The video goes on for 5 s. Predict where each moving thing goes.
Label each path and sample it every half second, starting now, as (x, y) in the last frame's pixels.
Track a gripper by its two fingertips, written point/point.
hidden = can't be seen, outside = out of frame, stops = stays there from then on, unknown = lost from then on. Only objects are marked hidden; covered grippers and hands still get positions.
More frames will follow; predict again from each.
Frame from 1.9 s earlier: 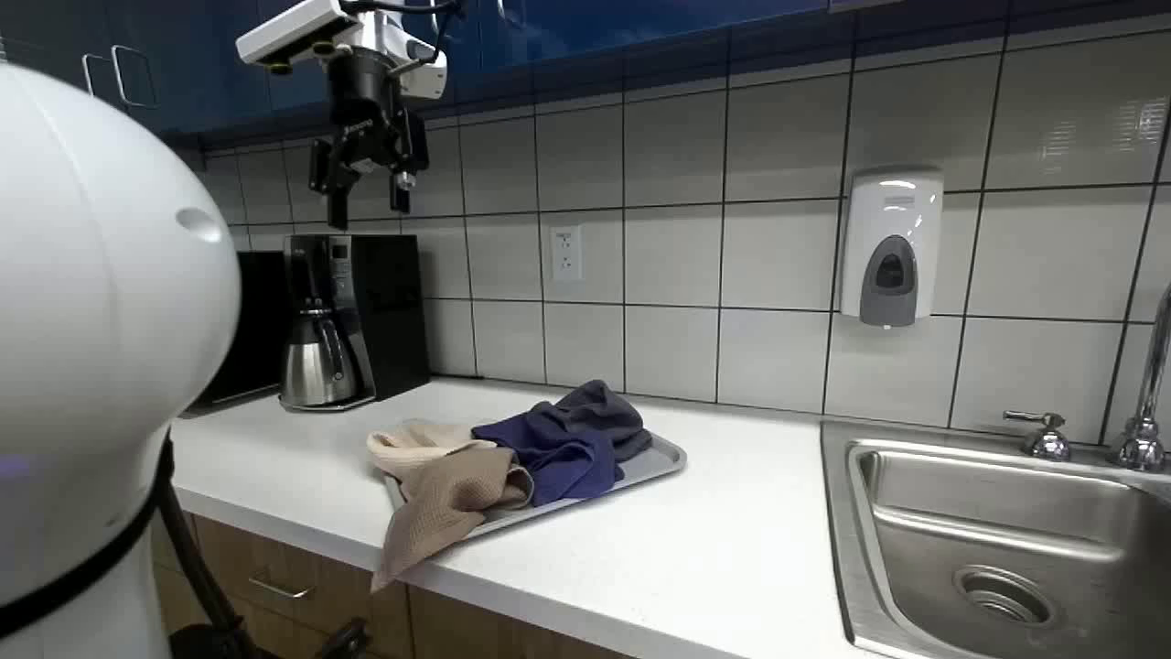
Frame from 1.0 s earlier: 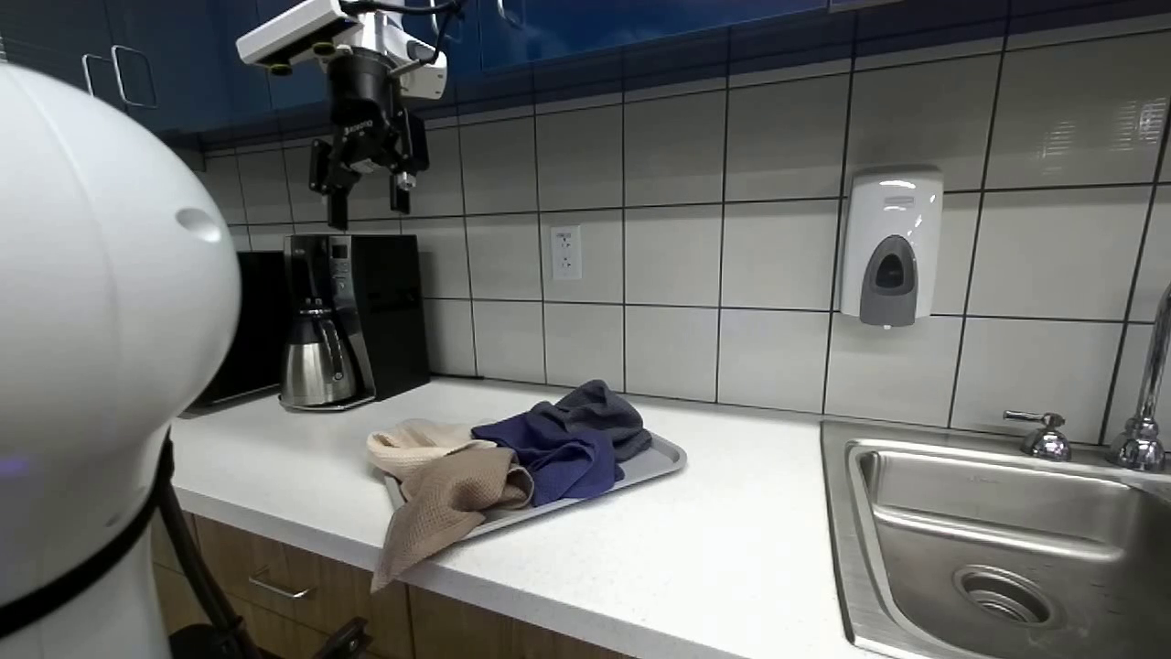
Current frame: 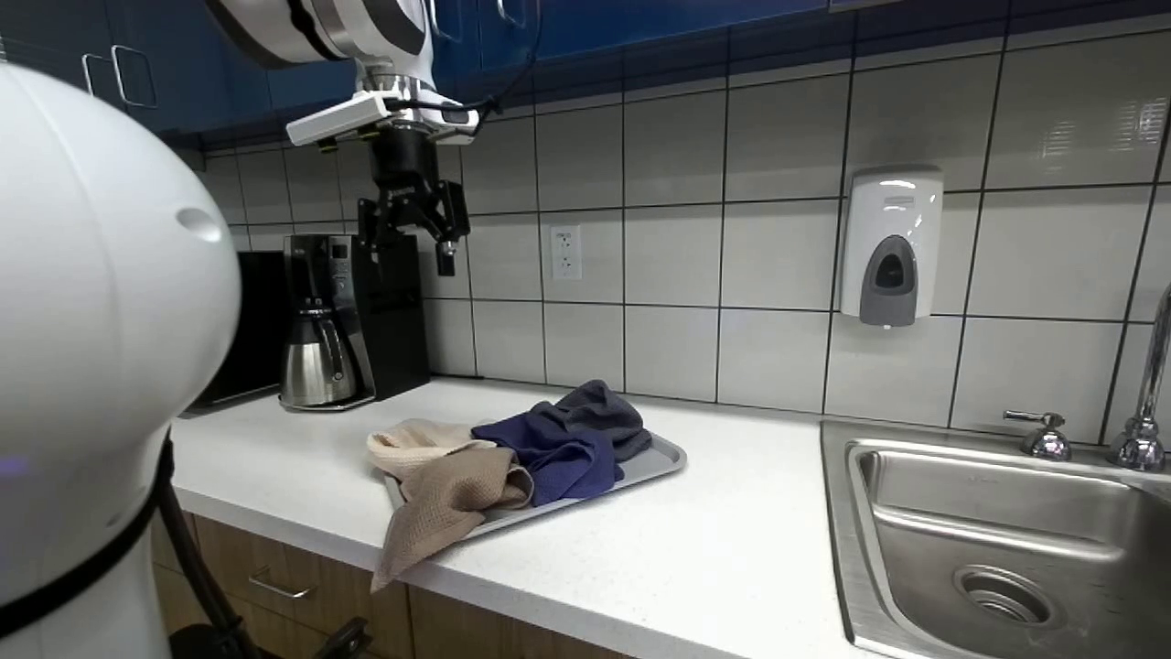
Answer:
gripper: (448, 276)/(393, 282) (453, 305)/(398, 308) (443, 335)/(391, 336) (437, 362)/(390, 360) (439, 392)/(393, 386) (456, 425)/(410, 417) (470, 459)/(424, 449) (485, 482)/(440, 471) (479, 498)/(436, 486) (470, 501)/(446, 494) (465, 488)/(459, 486)

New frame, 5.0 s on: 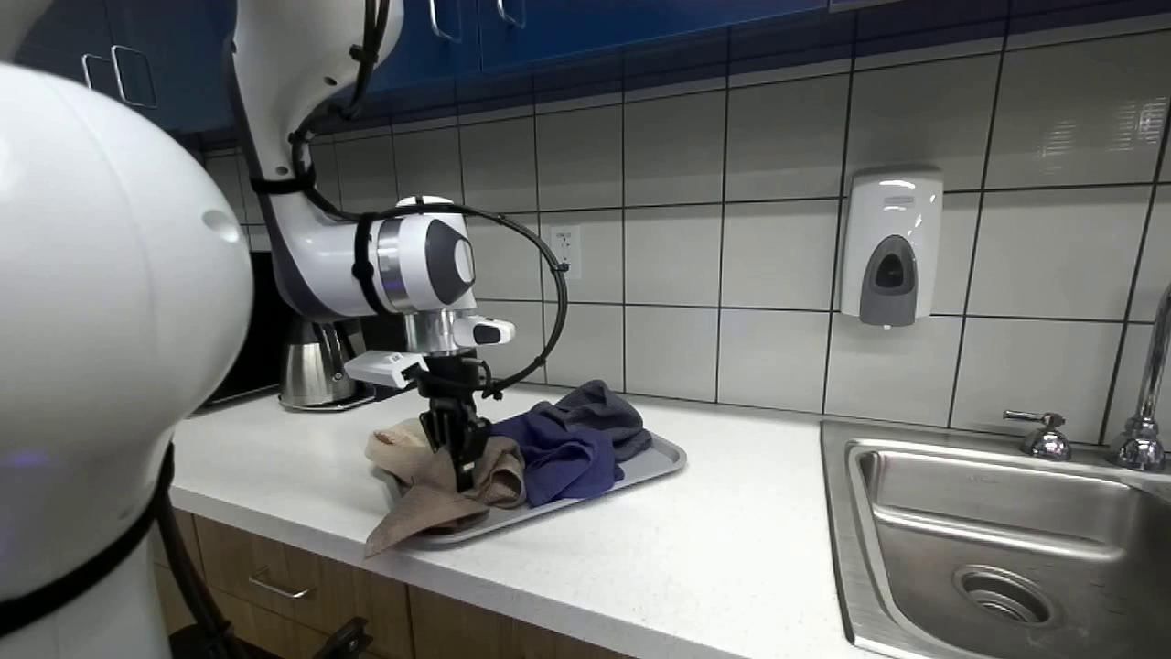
brown towel: (452, 491) (459, 451) (469, 406) (489, 375) (521, 381) (561, 405) (591, 436) (618, 468) (632, 493) (634, 513) (639, 543)
gripper: (465, 488)/(459, 486) (471, 444)/(466, 443) (478, 392)/(473, 391) (497, 364)/(492, 363) (529, 367)/(524, 366) (572, 393)/(567, 391) (601, 423)/(597, 421) (628, 459)/(624, 456) (644, 489)/(642, 486) (646, 508)/(644, 505) (652, 516)/(645, 505)

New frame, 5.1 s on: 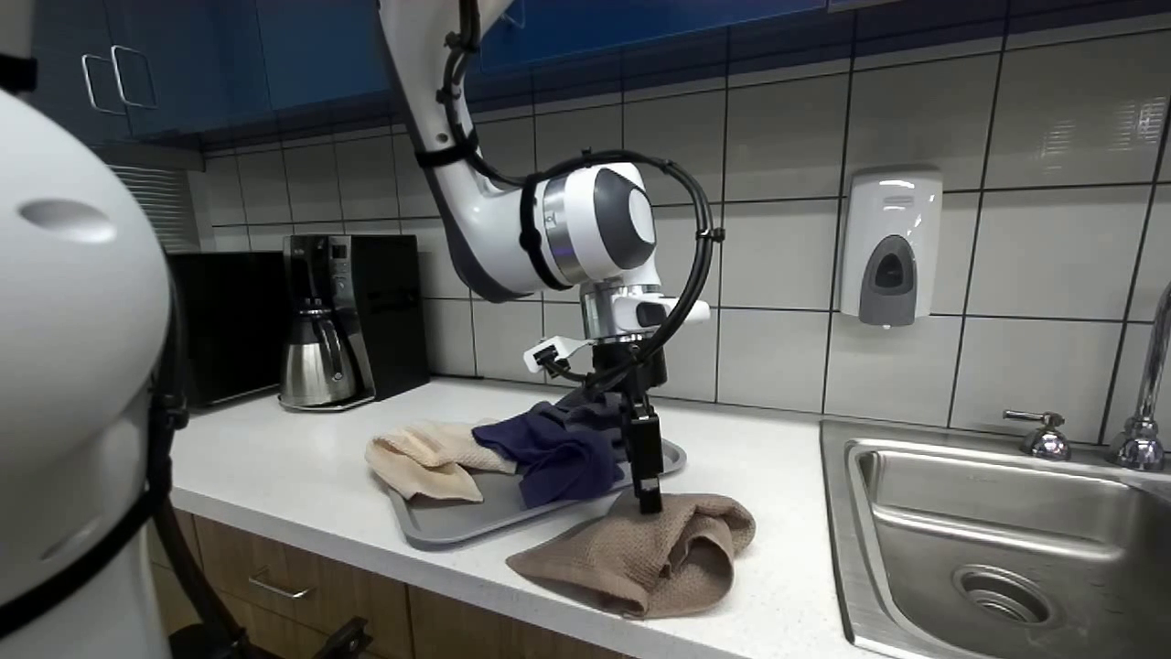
gripper: (654, 512)/(644, 498) (650, 471)/(632, 451) (616, 434)/(594, 420) (593, 418)/(566, 408) (581, 421)/(553, 412) (583, 431)/(555, 423) (572, 443)/(547, 435) (554, 454)/(539, 442) (565, 460)/(557, 444) (570, 466)/(565, 447) (574, 473)/(570, 452)

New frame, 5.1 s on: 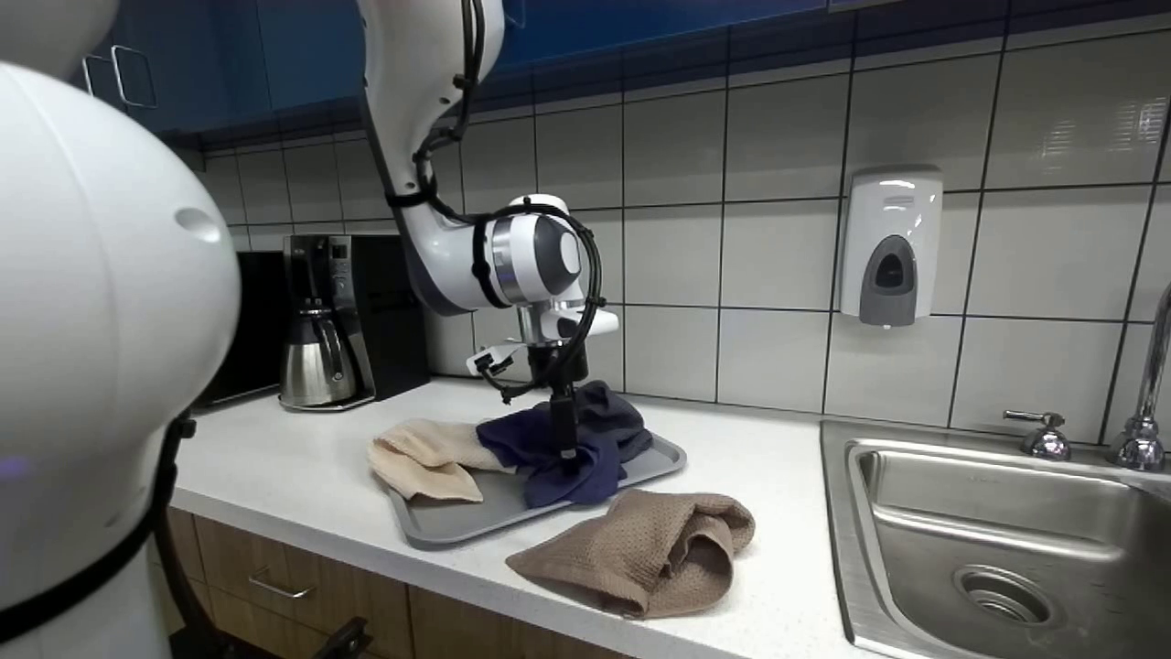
navy blue towel: (556, 454) (558, 456) (558, 454) (556, 454) (560, 449) (577, 437) (604, 425) (626, 414) (649, 411) (679, 413) (711, 417)
gripper: (575, 474)/(571, 453) (578, 485)/(574, 462) (580, 489)/(578, 475) (581, 482)/(580, 480) (584, 470)/(583, 468) (598, 438)/(597, 436) (627, 407)/(626, 405) (644, 388)/(643, 386) (666, 387)/(666, 385) (701, 394)/(699, 391) (733, 399)/(732, 397)

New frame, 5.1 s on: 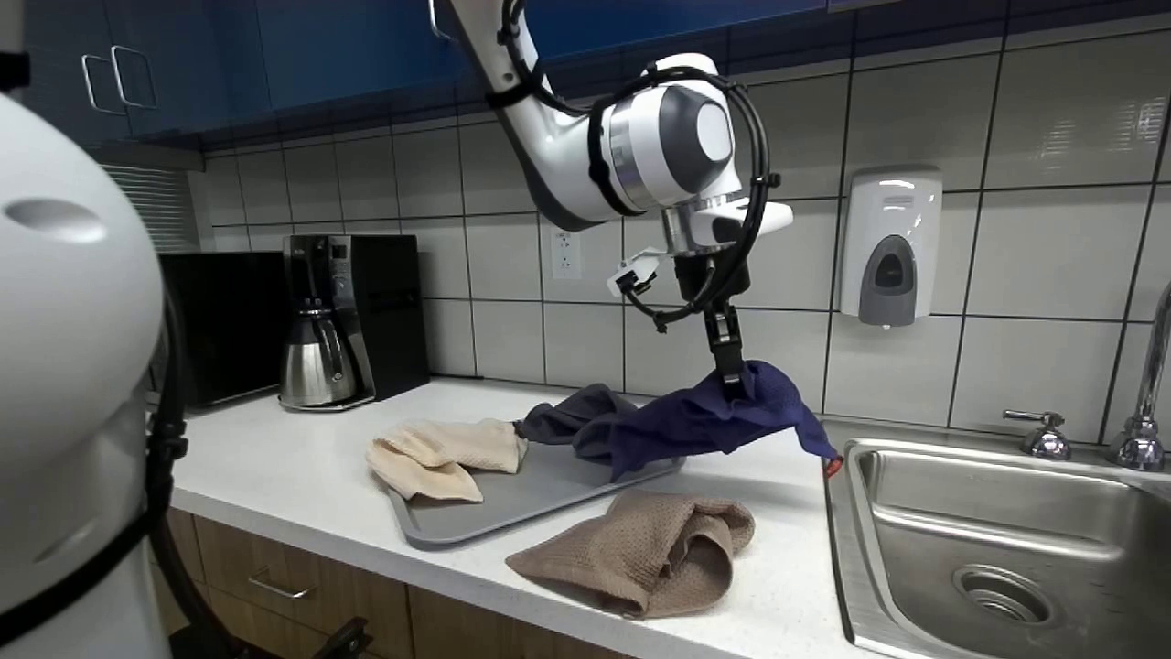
navy blue towel: (715, 417) (743, 428) (768, 445) (768, 458) (764, 467) (760, 479) (760, 488) stops
gripper: (737, 400)/(736, 398) (763, 413)/(762, 410) (788, 431)/(787, 428) (788, 449)/(787, 446) (771, 460)/(769, 458) (763, 483)/(762, 480) (764, 497)/(763, 494) (763, 487)/(755, 467) (741, 431)/(728, 406) (687, 395)/(672, 375) (642, 382)/(627, 365)

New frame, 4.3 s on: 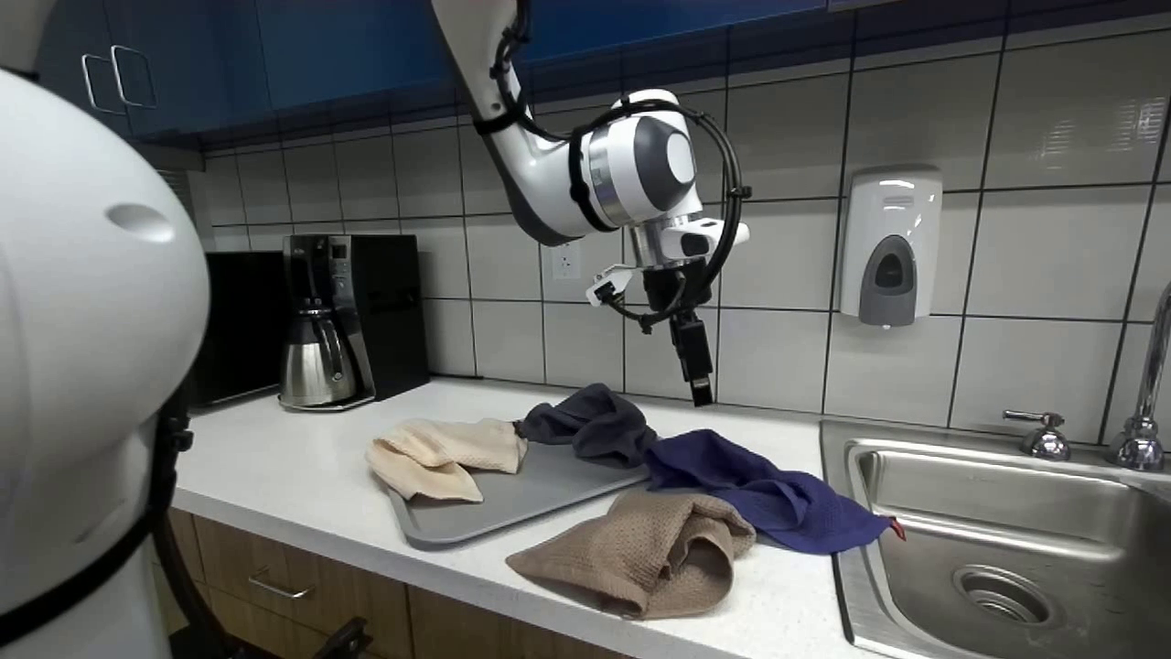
gripper: (708, 405)/(693, 383) (654, 384)/(638, 367) (623, 379)/(608, 363) (612, 378)/(598, 363) (617, 386)/(605, 370) (615, 392)/(607, 375) (608, 407)/(603, 390) (612, 424)/(608, 406) (614, 435)/(612, 417) (615, 439)/(614, 431) (616, 435)/(616, 433)

